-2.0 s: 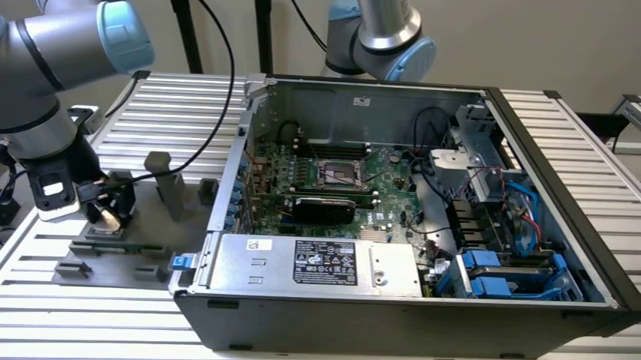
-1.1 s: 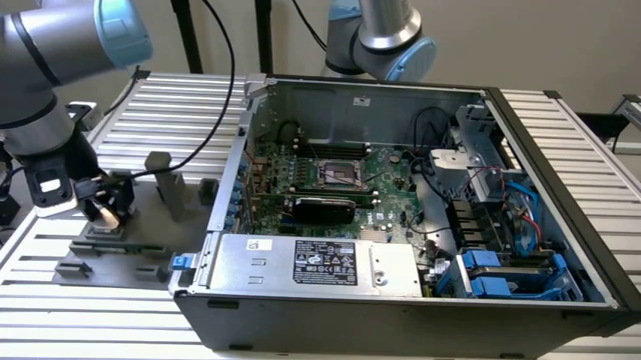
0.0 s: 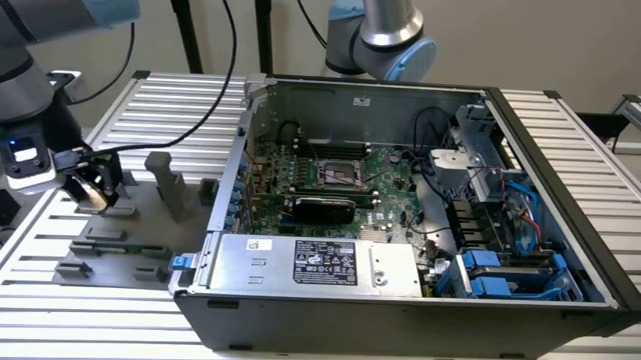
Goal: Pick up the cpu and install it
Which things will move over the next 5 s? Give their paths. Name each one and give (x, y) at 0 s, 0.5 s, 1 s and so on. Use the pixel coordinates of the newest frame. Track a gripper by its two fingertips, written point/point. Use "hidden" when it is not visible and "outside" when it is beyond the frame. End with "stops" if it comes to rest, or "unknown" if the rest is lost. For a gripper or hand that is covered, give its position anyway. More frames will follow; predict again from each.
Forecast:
square silver CPU: (93, 199) (87, 189) (82, 178) (79, 166) (87, 154) (97, 143) (112, 135) (127, 129) (144, 125) (162, 122) (180, 120)
gripper: (114, 205)/(86, 203) (109, 195)/(79, 193) (103, 184)/(73, 182) (102, 172)/(71, 170) (108, 159)/(76, 157) (119, 147)/(86, 145) (133, 139)/(100, 137) (149, 133)/(115, 131) (165, 128)/(131, 126) (183, 124)/(148, 122) (200, 122)/(165, 119)

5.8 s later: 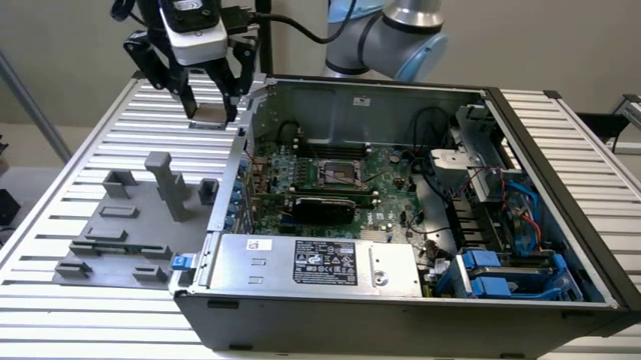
square silver CPU: (209, 116) (228, 115) (248, 114) (266, 113) (284, 112) (295, 108) (305, 105) (315, 101) (324, 101) (331, 104) (338, 106)
gripper: (229, 119)/(194, 117) (247, 118)/(213, 116) (265, 118)/(231, 116) (284, 118)/(249, 116) (301, 117)/(267, 115) (315, 113)/(282, 111) (325, 109)/(293, 107) (333, 105)/(302, 103) (339, 104)/(309, 102) (347, 104)/(318, 103) (358, 108)/(329, 106)

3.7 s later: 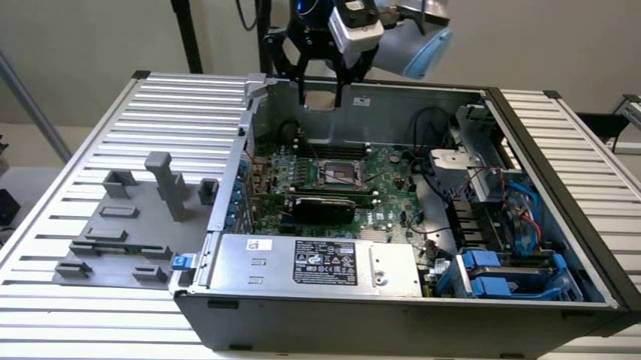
square silver CPU: (319, 100) (326, 102) (333, 104) (340, 107) (345, 108) stops
gripper: (336, 104)/(304, 103) (342, 104)/(312, 102) (352, 106)/(322, 104) (359, 109)/(330, 107) (359, 111)/(331, 110) (362, 111)/(334, 110) stops

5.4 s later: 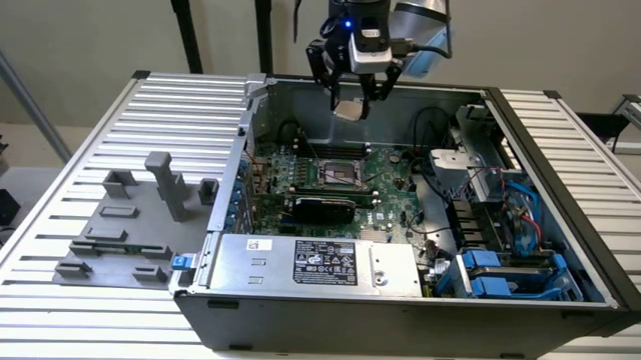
gripper: (364, 116)/(337, 109) (364, 117)/(338, 109) (363, 118)/(339, 109) (363, 120)/(340, 110) (362, 122)/(341, 110) (361, 124)/(341, 111) (360, 126)/(342, 112) (359, 128)/(343, 113) (357, 129)/(343, 114) (355, 131)/(343, 116) (353, 133)/(343, 117)

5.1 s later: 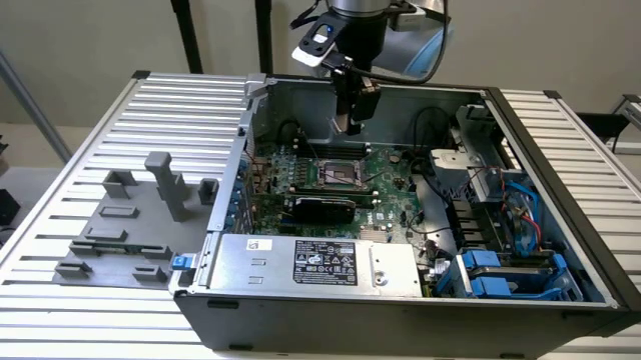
square silver CPU: (347, 123) (346, 124) (345, 126) (345, 127) (343, 131) (342, 134) (340, 138) (339, 142) (338, 145) (338, 149) (338, 152)
gripper: (353, 133)/(343, 117) (351, 135)/(343, 118) (349, 136)/(344, 119) (347, 137)/(344, 121) (345, 139)/(343, 122) (344, 143)/(341, 126) (342, 147)/(340, 131) (341, 152)/(339, 135) (340, 156)/(339, 139) (340, 159)/(338, 142) (340, 162)/(338, 145)

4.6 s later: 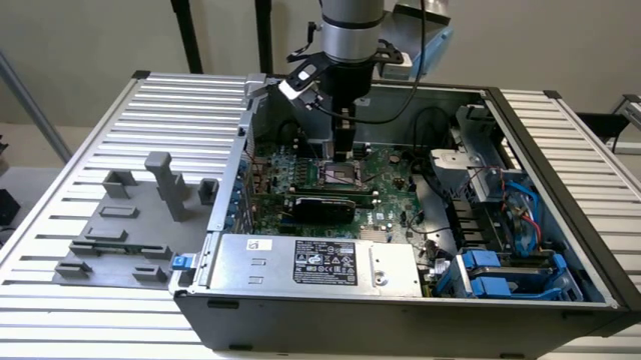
square silver CPU: (338, 150) (338, 153) (339, 155) (340, 158) (340, 160) (340, 164) (340, 167) stops
gripper: (340, 160)/(338, 143) (340, 162)/(339, 145) (341, 163)/(340, 147) (341, 166)/(340, 150) (342, 170)/(341, 154) (342, 174)/(340, 157) (341, 176)/(340, 160) stops

